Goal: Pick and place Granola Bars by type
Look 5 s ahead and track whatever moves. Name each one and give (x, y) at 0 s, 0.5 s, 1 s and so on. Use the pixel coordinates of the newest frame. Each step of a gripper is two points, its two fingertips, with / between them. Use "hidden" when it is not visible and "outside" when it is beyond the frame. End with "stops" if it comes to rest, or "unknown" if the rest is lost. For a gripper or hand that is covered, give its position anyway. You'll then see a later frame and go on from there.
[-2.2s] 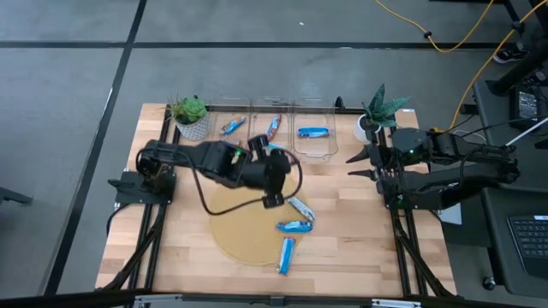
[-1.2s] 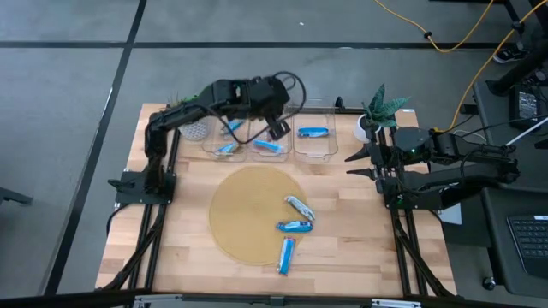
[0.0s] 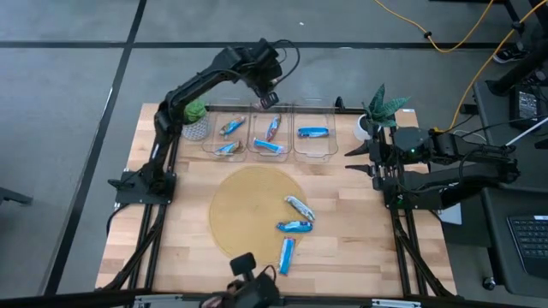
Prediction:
red-brown granola bar: (260, 104) (265, 111) (266, 117) (265, 121) (264, 124) stops
robot's left gripper: (271, 89)/(271, 89) (274, 103)/(274, 103) (273, 109)/(273, 109) (272, 115)/(272, 115) (268, 121)/(268, 121) (268, 122)/(269, 123) (269, 121)/(270, 125) (269, 119)/(270, 123) (265, 126)/(266, 130) (274, 120)/(274, 125) (263, 122)/(263, 127)
robot's right gripper: (346, 167)/(345, 156) (346, 166)/(345, 156) (346, 166)/(345, 155) (346, 166)/(345, 155) (346, 166)/(345, 155) (346, 166)/(345, 155) (346, 166)/(345, 155) (346, 166)/(345, 155) (345, 166)/(345, 155) (343, 166)/(342, 156) (332, 168)/(332, 158)

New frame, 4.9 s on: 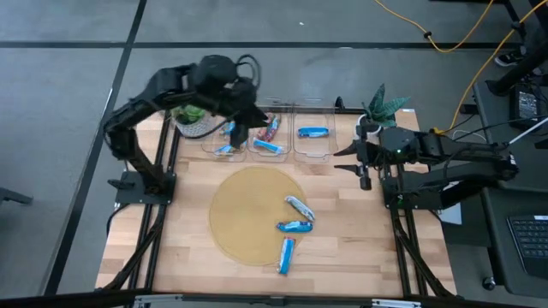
silver and blue granola bar: (300, 208) (300, 208) (300, 208) (300, 208) (299, 207) (300, 206) (298, 199) (291, 181) (287, 167) (288, 164) (286, 160)
robot's left gripper: (269, 121)/(269, 126) (246, 138)/(247, 143) (227, 149)/(227, 154) (212, 157)/(212, 161) (207, 159)/(206, 163) (207, 158)/(207, 161) (206, 147)/(206, 150) (221, 153)/(222, 156) (253, 163)/(255, 171) (278, 154)/(278, 171) (282, 143)/(282, 163)
robot's right gripper: (335, 166)/(334, 156) (320, 184)/(318, 174) (308, 204)/(310, 189) (299, 212)/(304, 200) (301, 211)/(305, 203) (303, 209)/(304, 209) (305, 203)/(305, 202) (291, 185)/(291, 184) (296, 166)/(296, 164) (294, 166)/(294, 164) (287, 161)/(287, 160)

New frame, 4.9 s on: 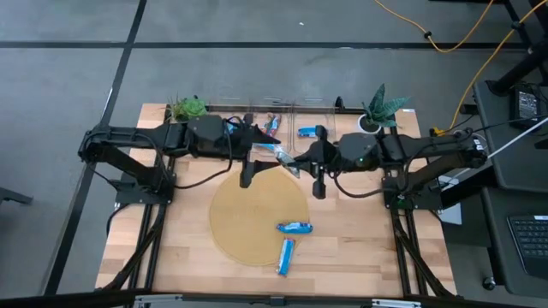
silver and blue granola bar: (287, 161) (284, 156) (284, 157) (284, 160) (281, 156) (274, 151) (241, 126) hidden hidden hidden (230, 135)
robot's left gripper: (281, 143)/(281, 163) (285, 148)/(284, 162) (285, 155)/(285, 156) (285, 156)/(285, 156) (283, 157)/(283, 158) (275, 150)/(276, 151) (245, 125)/(245, 125) (228, 110)/(228, 111) (228, 116)/(228, 116) (232, 126)/(232, 127) (233, 133)/(233, 133)
robot's right gripper: (289, 164)/(289, 162) (286, 157)/(286, 155) (286, 159)/(286, 156) (286, 168)/(286, 162) (296, 158)/(299, 143) (314, 168)/(318, 155) (331, 154)/(334, 143) (347, 148)/(350, 137) (352, 147)/(354, 136) (350, 150)/(353, 139) (341, 162)/(344, 152)

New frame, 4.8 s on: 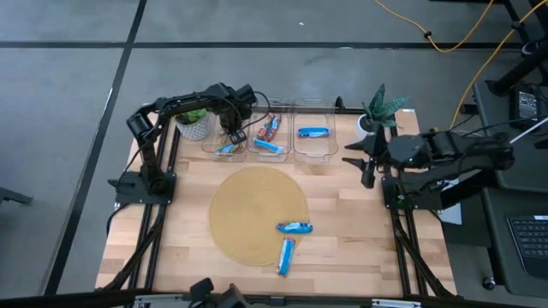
blue patterned granola bar: (295, 228) (295, 228) (295, 228) (295, 228) (295, 228) (295, 228) (295, 228) (293, 226) (294, 225) (295, 223) (300, 209)
robot's left gripper: (232, 132)/(233, 132) (232, 132)/(232, 133) (230, 128)/(233, 133) (232, 121)/(236, 126) (216, 112)/(220, 118) (212, 124)/(215, 130) (213, 131)/(216, 137) stops
robot's right gripper: (343, 159)/(345, 149) (341, 162)/(343, 151) (341, 162)/(343, 152) (338, 169)/(339, 158) (326, 194)/(324, 181) (316, 225)/(312, 205) (303, 237)/(302, 219) (301, 235)/(301, 217) (300, 226)/(300, 219) (301, 227)/(302, 226) (303, 211)/(303, 211)

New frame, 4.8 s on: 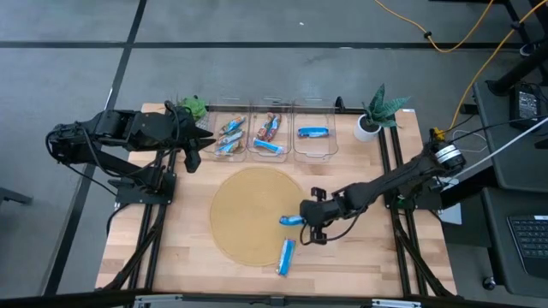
blue patterned granola bar: (296, 220) (305, 192) (313, 164) (328, 133) (338, 98) (324, 90) (317, 101) (317, 112) (317, 115) (315, 119) (314, 119)
robot's left gripper: (214, 135)/(216, 140) (214, 135)/(216, 140) (214, 135)/(216, 140) (217, 135)/(219, 140) (224, 139)/(227, 144) (230, 137)/(232, 141) stops
robot's right gripper: (303, 221)/(303, 221) (307, 191)/(307, 191) (316, 166)/(316, 166) (333, 137)/(333, 137) (344, 101)/(344, 101) (330, 94)/(330, 93) (323, 104)/(323, 104) (322, 117)/(322, 117) (323, 120)/(323, 119) (319, 121)/(323, 114) (313, 124)/(317, 115)

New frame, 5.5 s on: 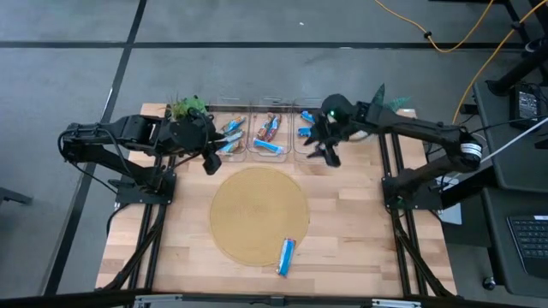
blue granola bar with white stripe: (286, 257) (286, 257) (286, 257) (286, 257) (286, 257) (287, 257) (288, 256) (282, 239) (280, 209) (285, 177) (291, 153)
robot's left gripper: (226, 137)/(228, 142) (224, 138)/(227, 143) (224, 138)/(227, 143) (224, 138)/(227, 143) (225, 140)/(227, 145) (225, 140)/(227, 145) (225, 139)/(227, 145) (225, 139)/(227, 144) (225, 139)/(227, 144) (238, 146)/(239, 151) (271, 142)/(273, 150)
robot's right gripper: (307, 156)/(304, 146) (312, 201)/(304, 189) (310, 227)/(301, 216) (301, 242)/(287, 229) (300, 252)/(285, 240) (296, 251)/(288, 245) (293, 248)/(292, 248) (290, 235)/(290, 234) (289, 207)/(289, 207) (296, 180)/(296, 180) (307, 150)/(307, 150)

